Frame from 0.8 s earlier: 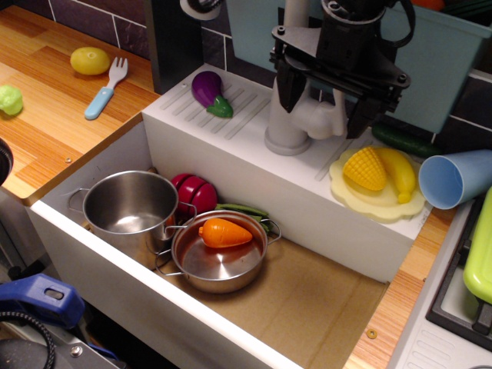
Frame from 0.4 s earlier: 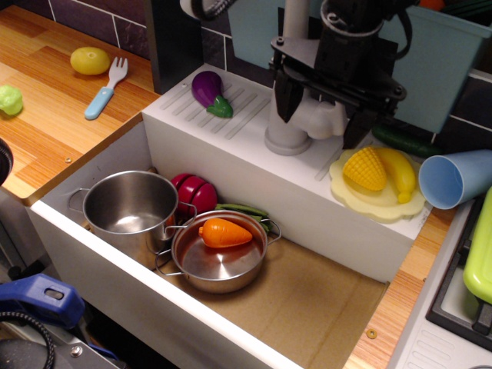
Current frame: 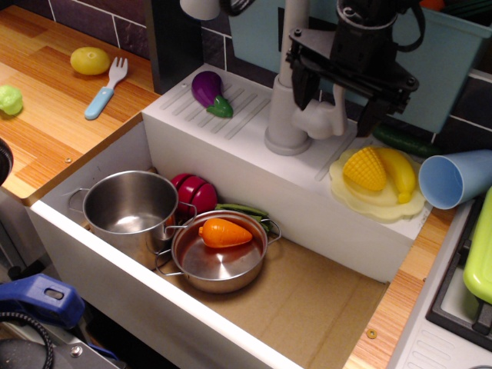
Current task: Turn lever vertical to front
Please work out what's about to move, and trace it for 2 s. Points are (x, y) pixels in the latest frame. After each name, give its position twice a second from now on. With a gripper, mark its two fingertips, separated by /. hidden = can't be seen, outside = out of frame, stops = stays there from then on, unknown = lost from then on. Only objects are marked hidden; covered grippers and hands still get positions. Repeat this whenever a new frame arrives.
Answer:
grey faucet lever: (337, 108) (337, 108) (337, 108) (336, 110) (329, 124)
black robot gripper: (301, 110)/(360, 137) (310, 91)/(365, 117) (322, 87)/(354, 102) (324, 93)/(344, 100) (308, 128)/(325, 134)

